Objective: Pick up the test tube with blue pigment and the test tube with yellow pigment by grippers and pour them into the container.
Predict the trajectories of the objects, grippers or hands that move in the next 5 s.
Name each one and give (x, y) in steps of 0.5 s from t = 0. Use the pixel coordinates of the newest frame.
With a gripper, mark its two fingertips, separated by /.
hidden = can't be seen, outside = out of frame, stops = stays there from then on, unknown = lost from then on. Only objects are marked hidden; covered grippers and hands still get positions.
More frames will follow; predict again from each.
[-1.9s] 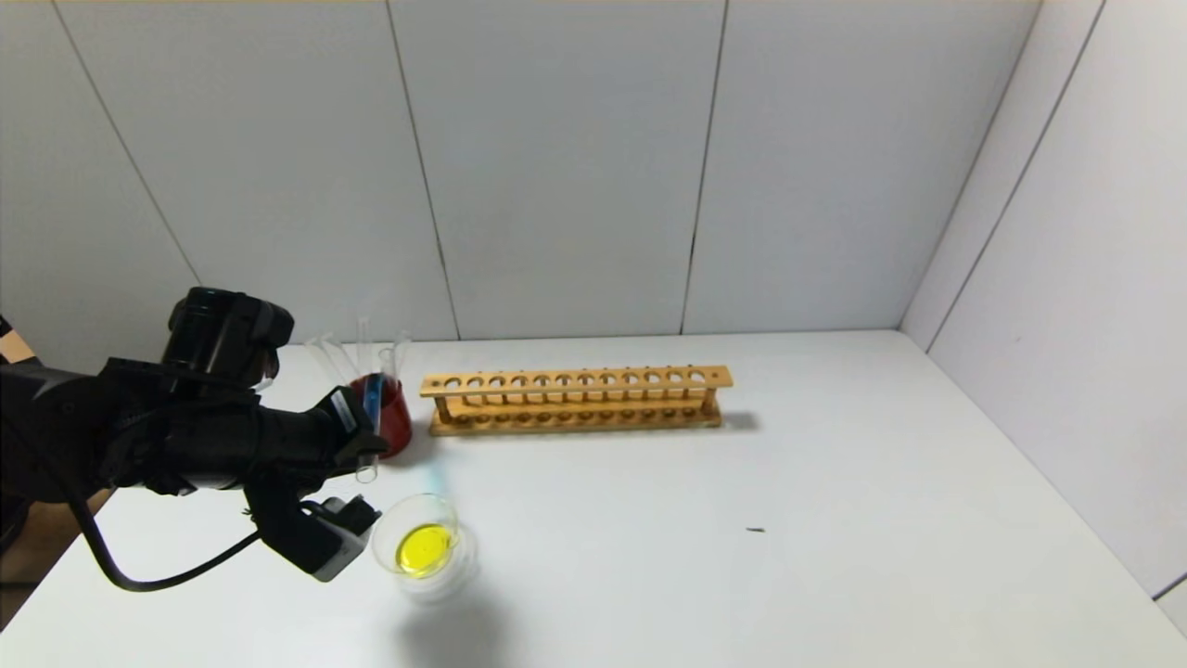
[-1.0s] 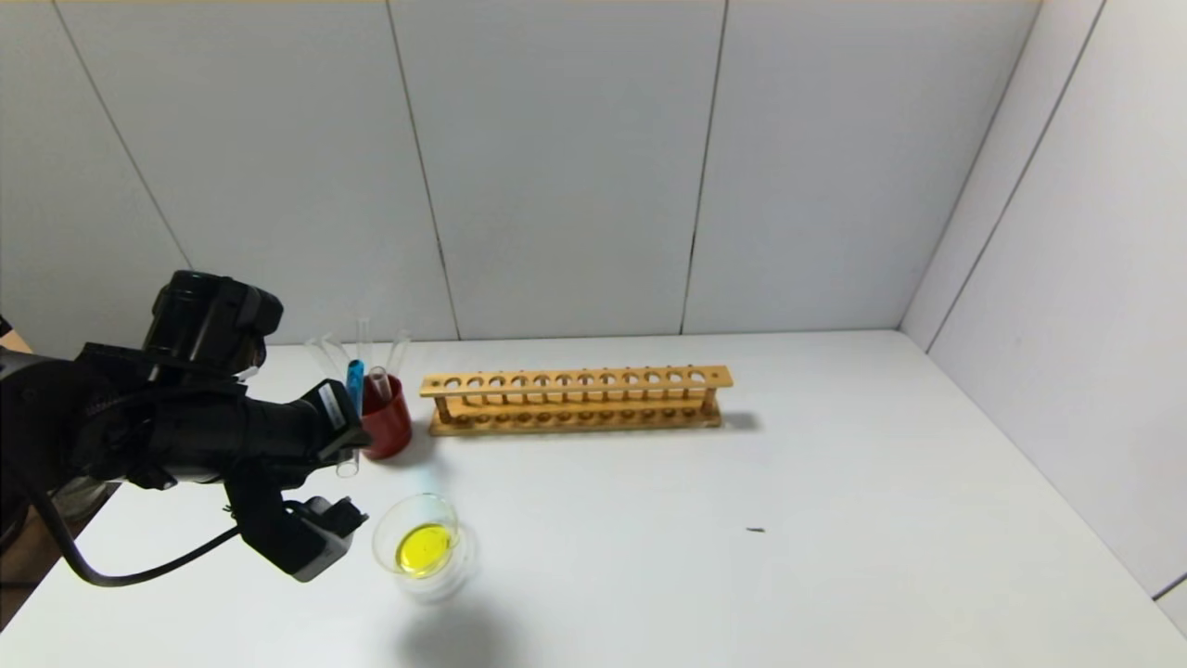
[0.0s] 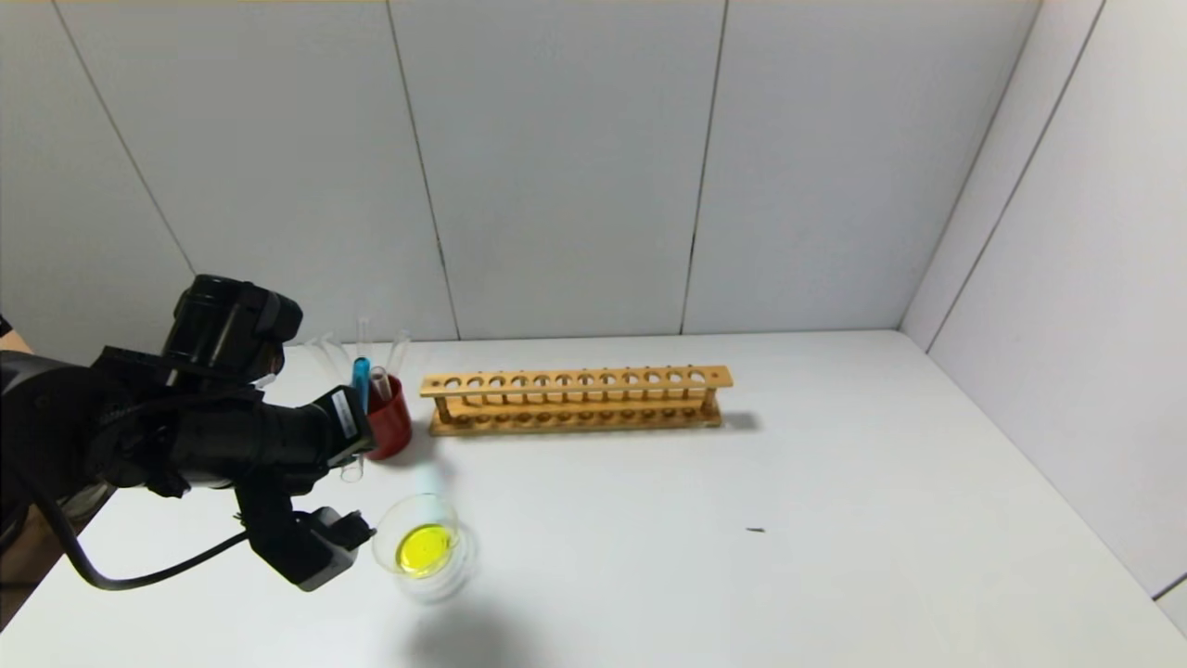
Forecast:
test tube with blue pigment: (356, 419) (364, 422) (365, 427) (364, 440) (368, 442) (376, 439) (382, 438) stops
robot's left gripper: (368, 439)/(355, 448) (375, 444)/(362, 452) (376, 452)/(362, 459) (372, 467)/(358, 474) (379, 462)/(365, 469) (387, 461)/(374, 468) (396, 460)/(382, 466) (396, 457)/(382, 463) stops

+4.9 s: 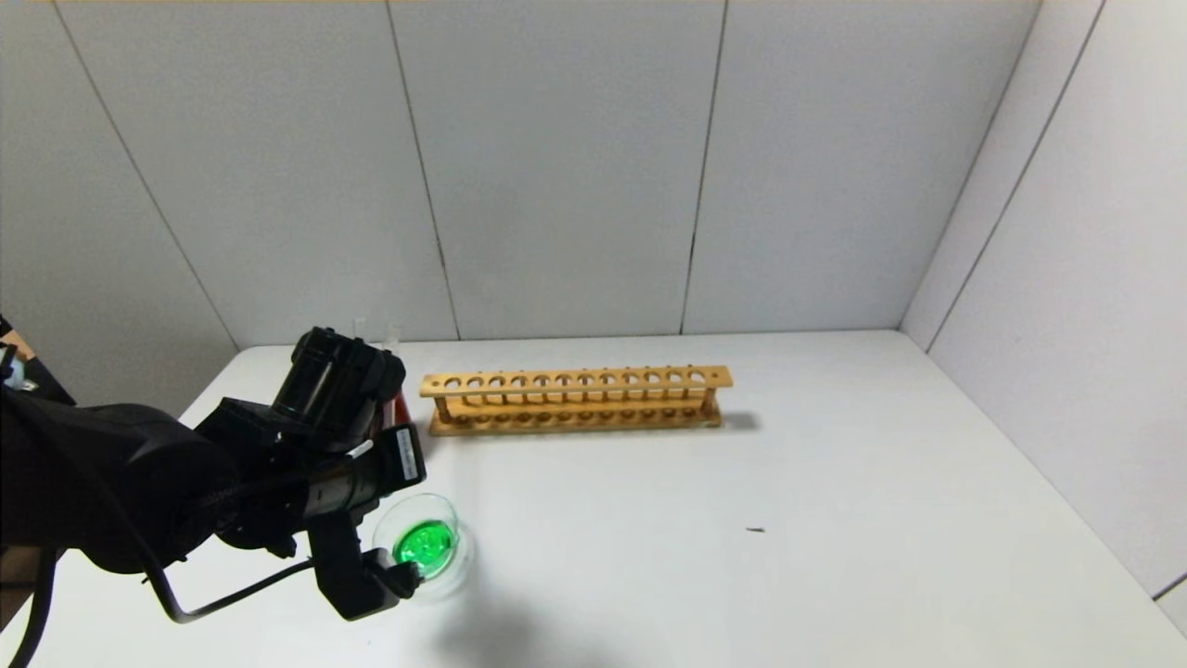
test tube with blue pigment: (388, 440) (391, 442) (343, 361) (274, 303) (226, 308) (277, 312) (317, 321) (342, 338) (357, 356) (361, 367) (365, 378)
robot's left gripper: (396, 454)/(382, 459) (399, 453)/(385, 457) (412, 389)/(400, 397) (272, 289)/(271, 308) (244, 271)/(257, 288) (275, 249)/(291, 259) (310, 270)/(324, 277) (334, 297)/(345, 303) (346, 316)/(357, 321) (347, 328)/(358, 333) (349, 323)/(367, 332)

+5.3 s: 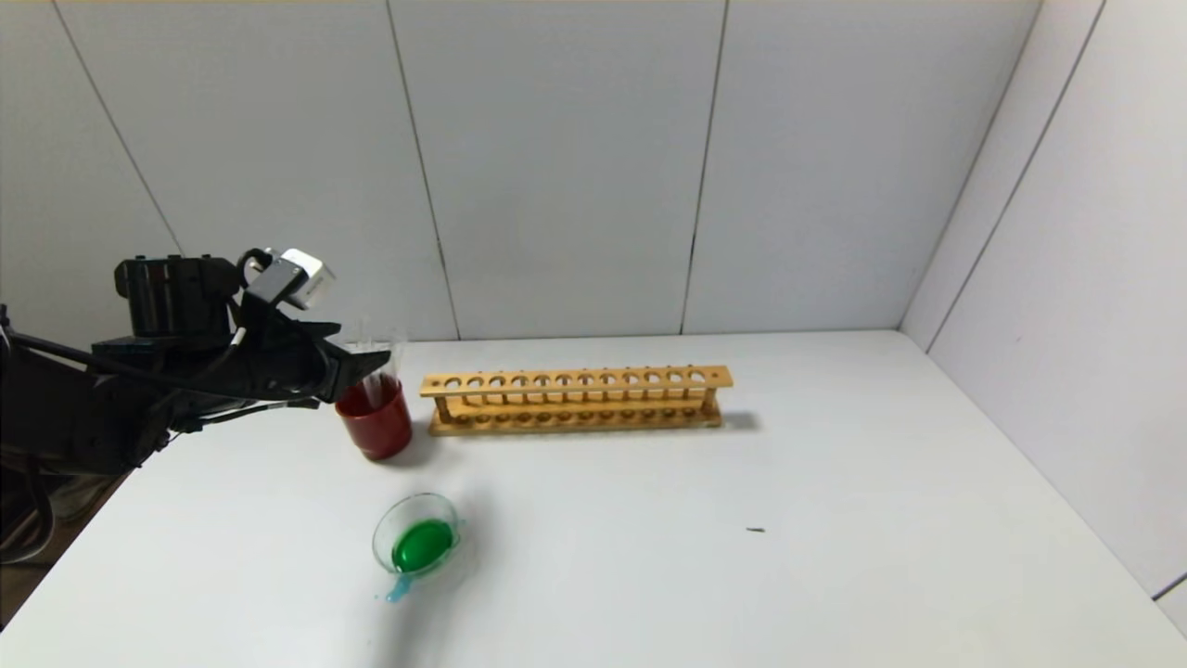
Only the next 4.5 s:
robot's left gripper: (335, 325)/(384, 348) (325, 320)/(392, 353) (319, 308)/(388, 340) (303, 261)/(377, 296) (169, 199)/(281, 242) outside outside outside outside outside

